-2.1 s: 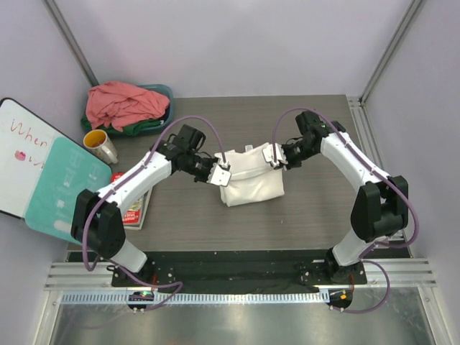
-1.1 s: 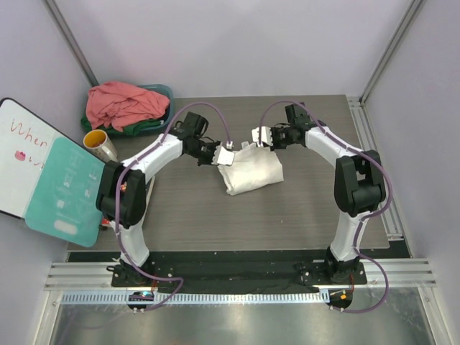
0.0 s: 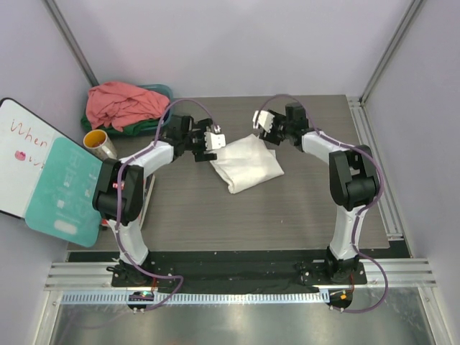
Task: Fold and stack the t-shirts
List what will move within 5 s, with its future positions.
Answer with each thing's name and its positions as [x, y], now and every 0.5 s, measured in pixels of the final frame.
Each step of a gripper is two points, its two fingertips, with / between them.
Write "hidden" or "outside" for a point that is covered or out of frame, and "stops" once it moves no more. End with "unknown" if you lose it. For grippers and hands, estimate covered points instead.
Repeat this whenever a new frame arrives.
robot's left gripper: [211, 131]/[214, 154] [216, 126]/[217, 150] [219, 128]/[218, 152] [219, 131]/[218, 155] [219, 131]/[218, 155] [218, 134]/[217, 158] [218, 134]/[217, 158] [225, 124]/[226, 149] [253, 136]/[254, 148] [248, 156]/[248, 156] [239, 178]/[239, 178]
robot's right gripper: [267, 135]/[272, 122] [261, 119]/[265, 116] [254, 135]/[256, 135] [254, 138]/[256, 138] [252, 142]/[253, 142] [257, 134]/[257, 134] [265, 139]/[267, 138] [271, 141]/[279, 134] [267, 122]/[267, 122] [258, 135]/[258, 135] [257, 139]/[257, 139]

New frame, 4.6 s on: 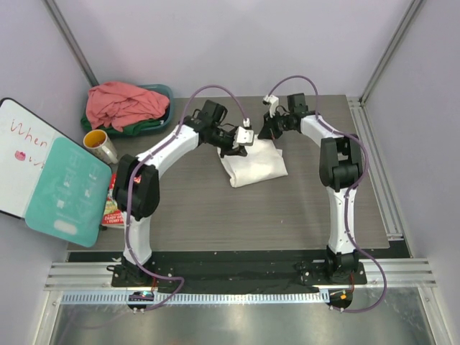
robot's left gripper: [247, 156]/[247, 156] [237, 182]/[237, 182] [232, 183]/[232, 183] [233, 172]/[233, 172] [244, 176]/[244, 176] [242, 177]/[242, 177] [246, 161]/[246, 161] [245, 173]/[245, 173] [237, 169]/[236, 170] [227, 164]/[226, 166] [226, 140]/[226, 161]
robot's right gripper: [258, 137]/[258, 137] [256, 139]/[256, 139] [255, 139]/[255, 139] [255, 140]/[255, 140] [255, 142]/[255, 142] [255, 142]/[255, 142] [255, 142]/[255, 142] [260, 139]/[260, 139] [269, 133]/[269, 133] [271, 129]/[281, 123] [278, 141]/[292, 140]

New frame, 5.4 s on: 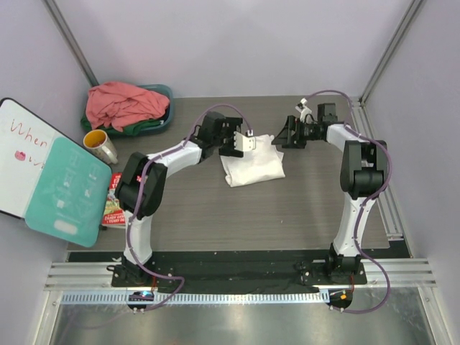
white folded t-shirt: [253, 161] [253, 161] [253, 161] [252, 162] [250, 163] [265, 151] [289, 133] [313, 122] [331, 120] stops
robot's left gripper: [236, 123]/[236, 145] [246, 121]/[245, 144] [247, 119]/[247, 142] [247, 116]/[248, 139] [243, 124]/[243, 146] [226, 111]/[228, 134] [221, 116]/[222, 140] stops
robot's right gripper: [273, 143]/[282, 146] [277, 148]/[287, 153] [276, 149]/[284, 155] [262, 153]/[269, 157] [264, 162]/[265, 162] [280, 144]/[281, 144] [311, 119]/[312, 119] [331, 121]/[332, 121] [349, 117]/[350, 117] [346, 122]/[362, 114] [347, 117]/[365, 109]

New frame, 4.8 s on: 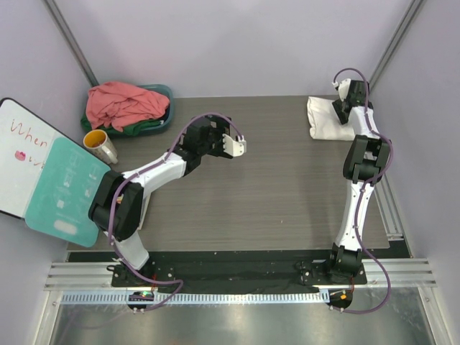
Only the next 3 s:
robot's left gripper: [221, 116]/[223, 140] [219, 118]/[221, 142] [216, 120]/[218, 144] [214, 120]/[217, 144] [213, 121]/[217, 144] [192, 100]/[213, 115] [169, 110]/[193, 112]
robot's right gripper: [347, 120]/[364, 112] [349, 106]/[349, 106] [324, 122]/[324, 122] [320, 125]/[320, 125] [325, 109]/[325, 109] [289, 126]/[308, 116] [286, 122]/[309, 116]

